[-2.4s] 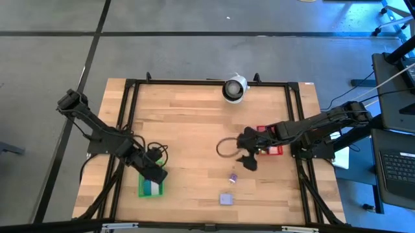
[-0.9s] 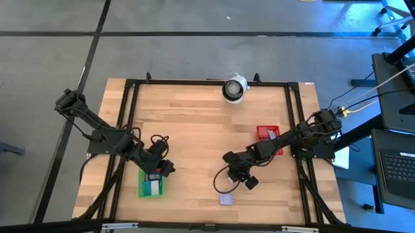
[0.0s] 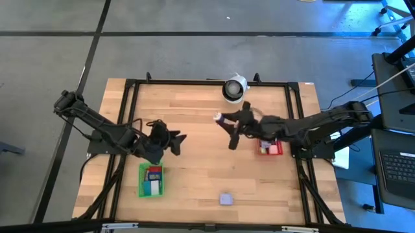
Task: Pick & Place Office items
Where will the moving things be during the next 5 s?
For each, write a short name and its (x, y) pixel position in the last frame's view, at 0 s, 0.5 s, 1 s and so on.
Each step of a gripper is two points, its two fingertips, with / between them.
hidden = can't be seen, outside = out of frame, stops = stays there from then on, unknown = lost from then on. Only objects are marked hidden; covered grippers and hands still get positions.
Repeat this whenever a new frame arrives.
small purple and white eraser: (219, 117) (222, 112) (228, 126) hidden hidden hidden hidden hidden hidden hidden (275, 150)
robot's left gripper: (180, 133)/(186, 136) (189, 124)/(194, 130) (190, 126)/(195, 132) (190, 127)/(195, 133) (190, 127)/(195, 133) (190, 126)/(195, 132) (190, 126)/(195, 132) (190, 127)/(195, 134) (194, 140)/(197, 147) (193, 148)/(195, 154) (193, 149)/(195, 155)
robot's right gripper: (216, 122)/(219, 116) (224, 114)/(224, 108) (221, 130)/(223, 127) (251, 146)/(255, 143) (271, 144)/(276, 141) (273, 146)/(278, 144) (270, 147)/(277, 144) (266, 148)/(276, 144) (233, 161)/(236, 151) (223, 190)/(221, 178) (226, 207)/(223, 195)

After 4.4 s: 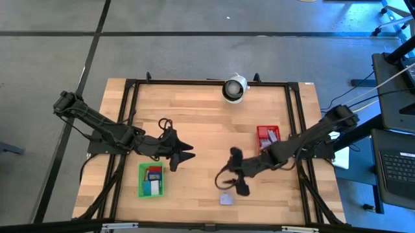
lavender square box: (226, 199) (226, 199) (226, 199) (226, 199) (223, 190) (219, 174) (219, 154) (224, 129) (238, 127) (258, 129) (267, 130)
robot's left gripper: (194, 148)/(196, 154) (193, 148)/(195, 154) (192, 153)/(194, 159) (192, 150)/(194, 156) (192, 150)/(194, 156) (192, 151)/(194, 157) (192, 151)/(194, 157) (192, 151)/(194, 157) (192, 151)/(194, 157) (193, 143)/(196, 148) (196, 135)/(199, 140)
robot's right gripper: (223, 182)/(222, 170) (225, 207)/(222, 194) (225, 208)/(223, 191) (225, 206)/(223, 190) (225, 204)/(225, 194) (222, 190)/(223, 181) (210, 153)/(212, 142) (219, 133)/(222, 121) (232, 130)/(237, 123) (255, 132)/(261, 126) (267, 132)/(274, 127)

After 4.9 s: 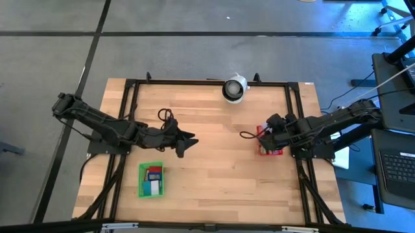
robot's left gripper: (195, 135)/(198, 140) (197, 133)/(200, 137) (197, 133)/(201, 137) (197, 133)/(201, 138) (197, 134)/(198, 140) (170, 119)/(169, 127) (147, 104)/(148, 111) (141, 105)/(142, 111) (148, 110)/(149, 115) (155, 117)/(157, 121) (156, 117)/(158, 121)
robot's right gripper: (265, 131)/(271, 125) (269, 134)/(276, 131) (268, 133)/(278, 129) (264, 133)/(274, 127) (259, 128)/(267, 119) (260, 135)/(265, 125) (256, 132)/(262, 121) (246, 140)/(251, 131) (238, 142)/(242, 134) (240, 140)/(244, 133) (248, 136)/(250, 130)

